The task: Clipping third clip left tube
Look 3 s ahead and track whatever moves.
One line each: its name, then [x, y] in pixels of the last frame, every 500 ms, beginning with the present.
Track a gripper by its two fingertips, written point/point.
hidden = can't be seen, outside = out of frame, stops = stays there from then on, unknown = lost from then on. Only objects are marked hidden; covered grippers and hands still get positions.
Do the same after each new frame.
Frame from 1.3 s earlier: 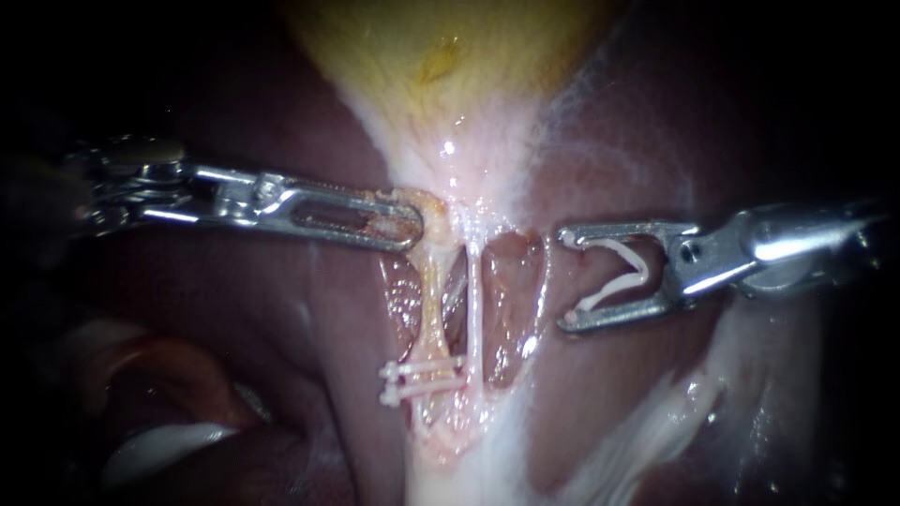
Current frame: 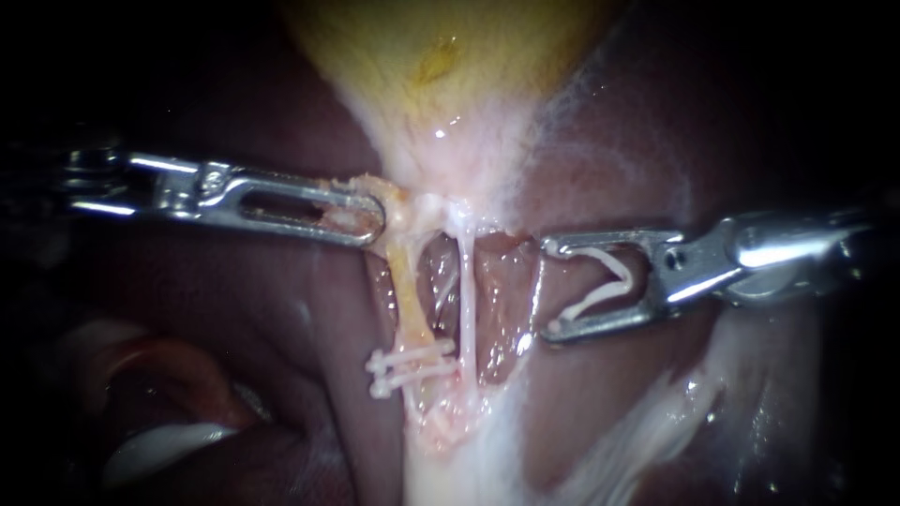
white surgical clip: [592, 285] [518, 296] [459, 304] [423, 310] [403, 306] [396, 297] [392, 292]
left gripper: [384, 212]/[380, 231] [387, 220]/[383, 238] [390, 227]/[386, 245] [393, 228]/[389, 246] [396, 226]/[392, 244] stops
right gripper: [543, 245]/[541, 335] [472, 258]/[469, 344] [420, 269]/[412, 352] [387, 276]/[377, 360] [361, 275]/[353, 349] [350, 278]/[345, 326] [343, 288]/[342, 304]

